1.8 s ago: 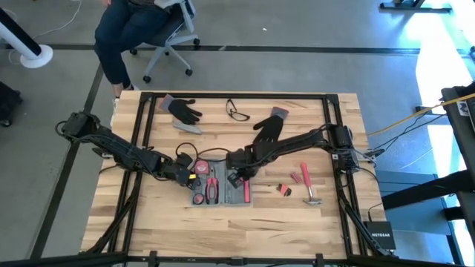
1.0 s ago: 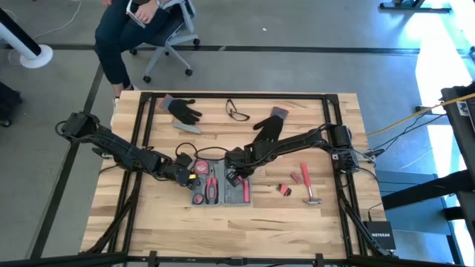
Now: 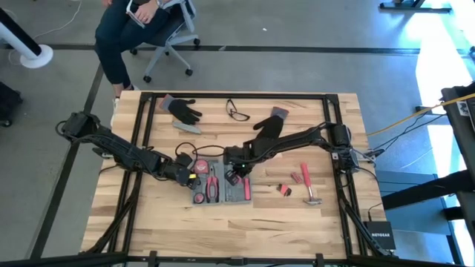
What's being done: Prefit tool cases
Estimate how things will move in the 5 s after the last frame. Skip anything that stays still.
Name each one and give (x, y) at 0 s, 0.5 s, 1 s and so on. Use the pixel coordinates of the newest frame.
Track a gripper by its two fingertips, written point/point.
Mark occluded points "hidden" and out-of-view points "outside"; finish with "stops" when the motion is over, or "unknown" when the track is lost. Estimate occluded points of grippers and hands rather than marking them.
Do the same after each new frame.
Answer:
robot's right gripper: (238, 174)/(238, 174) (234, 176)/(234, 176) (236, 175)/(236, 175) (232, 167)/(232, 167) (235, 171)/(235, 171) (236, 170)/(236, 170) (242, 172)/(242, 172) (241, 164)/(241, 164) (245, 172)/(245, 172) (242, 175)/(245, 169) (242, 175)/(246, 167)

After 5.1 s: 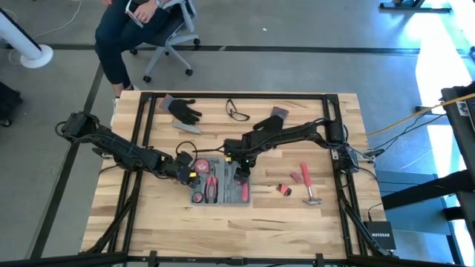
robot's right gripper: (242, 176)/(246, 168) (242, 177)/(245, 169) (245, 181)/(244, 172) (243, 184)/(238, 175) (242, 184)/(237, 176) (237, 181)/(237, 180) (236, 177)/(236, 177) (237, 174)/(237, 174) stops

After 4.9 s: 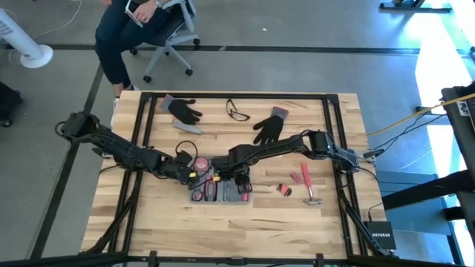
grey tool case: (220, 179) (220, 179) (220, 179) (220, 179) (220, 179) (220, 180) (209, 175) stops
pink screwdriver bit holder: hidden hidden (239, 179) hidden (249, 166) hidden hidden (263, 171) stops
robot's left gripper: (192, 173)/(195, 175) (192, 173)/(195, 175) (192, 173)/(195, 175) (192, 173)/(195, 175) (192, 173)/(195, 175) (193, 174)/(196, 177) (183, 167)/(187, 169) (186, 162)/(190, 164) (211, 156)/(211, 156) (248, 176)/(248, 176) (258, 180)/(258, 180)
robot's right gripper: (241, 180)/(240, 174) (239, 175)/(239, 174) (239, 176)/(239, 175) (234, 164)/(235, 163) (245, 170)/(245, 169) (260, 170)/(260, 170) (261, 172)/(268, 171) (268, 166)/(275, 164) (278, 169)/(281, 168) (279, 166)/(279, 166) (274, 166)/(274, 166)

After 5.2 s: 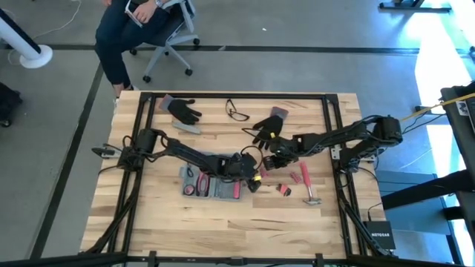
grey tool case: (212, 176) (210, 176) (207, 177) (204, 177) stops
robot's left gripper: (258, 172)/(258, 172) (259, 175)/(259, 175) (251, 175)/(251, 175) (245, 167)/(245, 167) (254, 176)/(254, 176) (256, 176)/(256, 176) (252, 175)/(252, 175) (252, 175)/(252, 175) (252, 172)/(252, 172) stops
robot's right gripper: (270, 167)/(270, 167) (269, 167)/(269, 167) (268, 166)/(268, 166) (267, 167)/(267, 167) (269, 169)/(269, 169) (267, 173)/(267, 173) (264, 174)/(264, 174) (264, 170)/(264, 170) (264, 169)/(264, 169) (261, 171)/(261, 171) (259, 172)/(259, 172)

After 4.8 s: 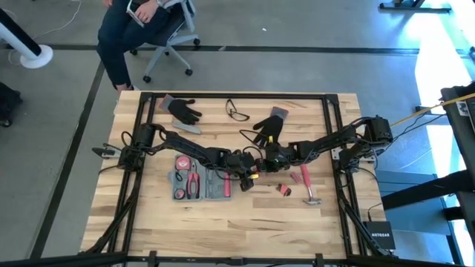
robot's left gripper: (252, 171)/(252, 171) (250, 171)/(250, 171) (251, 172)/(251, 172) (251, 172)/(251, 172) (251, 170)/(251, 170) (251, 171)/(251, 171) (251, 171)/(251, 171) (252, 172)/(252, 172) (252, 170)/(252, 170) (239, 166)/(239, 166) (234, 159)/(234, 159)

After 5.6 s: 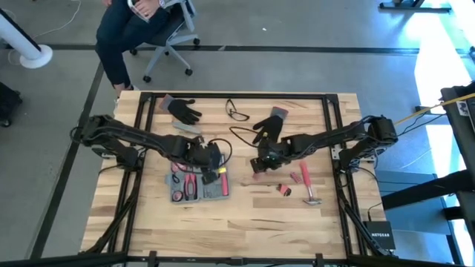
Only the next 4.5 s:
robot's left gripper: (214, 160)/(214, 160) (203, 156)/(203, 156) (201, 161)/(201, 161) (201, 157)/(201, 157) (201, 157)/(201, 157) (201, 157)/(201, 157) (201, 157)/(201, 157) (201, 157)/(201, 157) (201, 157)/(201, 157) (194, 153)/(194, 153)
robot's right gripper: (258, 170)/(265, 168) (251, 174)/(259, 171) (256, 180)/(261, 168) (255, 180)/(262, 165) (255, 184)/(261, 169) (257, 181)/(262, 170) (256, 180)/(260, 171) (254, 179)/(258, 170) (253, 177)/(257, 168) (232, 169)/(234, 160)

